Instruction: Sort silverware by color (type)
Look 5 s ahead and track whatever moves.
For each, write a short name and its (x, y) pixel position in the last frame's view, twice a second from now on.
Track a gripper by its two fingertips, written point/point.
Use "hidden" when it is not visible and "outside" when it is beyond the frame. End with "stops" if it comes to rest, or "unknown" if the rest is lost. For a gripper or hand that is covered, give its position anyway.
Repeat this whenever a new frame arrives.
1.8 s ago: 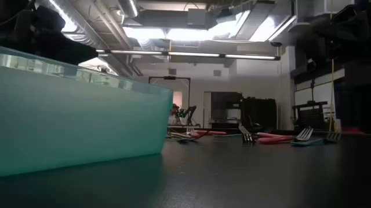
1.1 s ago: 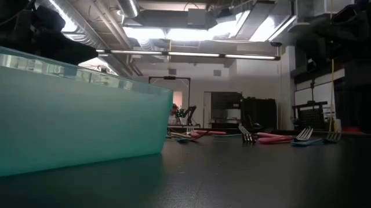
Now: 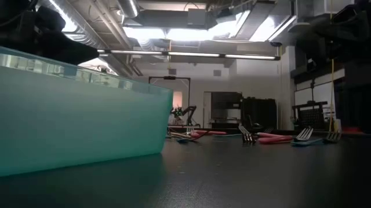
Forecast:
blue-handled fork: (317, 140) (317, 140) (317, 140) (317, 140) (317, 140) (317, 140) (317, 140) (317, 140) (316, 140) (311, 140) (309, 139)
right gripper: (297, 46)/(300, 42) (289, 49)/(301, 37) (288, 29)/(299, 16) (288, 31)/(298, 21) (295, 70)/(307, 66) (306, 109)/(325, 106) (307, 128)/(328, 127) (307, 139)/(328, 139) (310, 143)/(325, 143) (312, 143)/(320, 144) (314, 143)/(318, 143)

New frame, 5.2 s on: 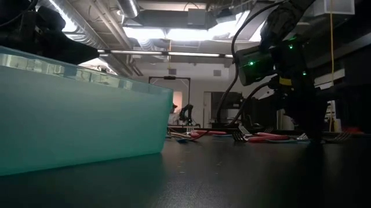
blue-handled fork: (310, 139) (316, 112) (340, 90) hidden hidden hidden hidden hidden hidden hidden hidden
left gripper: (99, 55)/(97, 50) (99, 55)/(97, 50) (99, 55)/(97, 50) (99, 55)/(97, 50) (99, 55)/(97, 50) (99, 55)/(97, 50) (99, 55)/(97, 50) (99, 44)/(97, 39) (98, 33)/(96, 27) (101, 28)/(100, 22) (117, 38)/(118, 32)
right gripper: (314, 143)/(318, 143) (312, 116)/(316, 116) (350, 92)/(356, 91) outside outside outside outside outside outside (318, 26)/(328, 27) (290, 47)/(297, 47)

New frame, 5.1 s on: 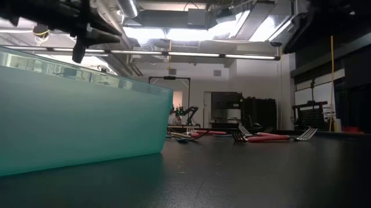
left gripper: (120, 41)/(122, 35) (105, 66)/(115, 62) (96, 94)/(113, 93) (97, 115)/(115, 114) (96, 125)/(115, 124) (96, 133)/(113, 131) (95, 136)/(107, 135) (97, 137)/(103, 136) (100, 120)/(105, 119) (105, 92)/(111, 90) (110, 63)/(117, 62)
right gripper: (283, 53)/(289, 53) (258, 59)/(263, 61) (249, 73)/(257, 76) (248, 78)/(257, 81) stops

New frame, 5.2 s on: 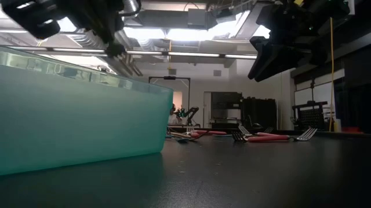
yellow-handled fork: (117, 51) (58, 53) (49, 68) hidden hidden hidden hidden hidden hidden hidden hidden
left gripper: (112, 52)/(119, 50) (87, 77)/(95, 76) (81, 88)/(89, 87) (79, 92)/(97, 91) (88, 82)/(109, 82) (134, 64)/(145, 60) (134, 75)/(146, 73) (120, 100)/(136, 99) (113, 122)/(130, 121) (112, 130)/(129, 128) (112, 132)/(129, 130)

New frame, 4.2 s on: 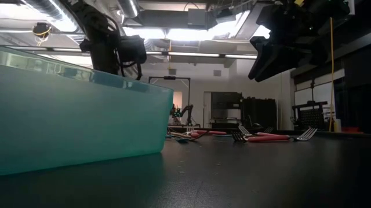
blue-handled fork: (192, 138) (192, 138) (192, 138) (192, 138) (192, 138) (184, 138) stops
yellow-handled fork: hidden hidden hidden hidden hidden hidden hidden (179, 61) (124, 55) (55, 46) (41, 65)
left gripper: (112, 128)/(129, 127) (112, 130)/(129, 129) (112, 132)/(129, 131) (112, 133)/(129, 132) (115, 137)/(128, 136) (120, 138)/(125, 136) (143, 115)/(147, 114) (172, 72)/(176, 70) (142, 68)/(148, 66) (97, 74)/(106, 73) (81, 89)/(90, 88)

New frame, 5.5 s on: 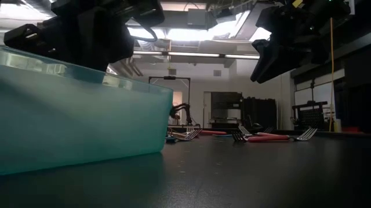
left gripper: (77, 95)/(97, 95) (78, 95)/(101, 95) (131, 73)/(148, 70) (185, 52)/(195, 44) (222, 40)/(229, 31) (197, 72)/(207, 66) (172, 103)/(185, 101) (160, 121)/(174, 119) (155, 129)/(169, 128) (150, 138)/(165, 136) (152, 140)/(161, 139)

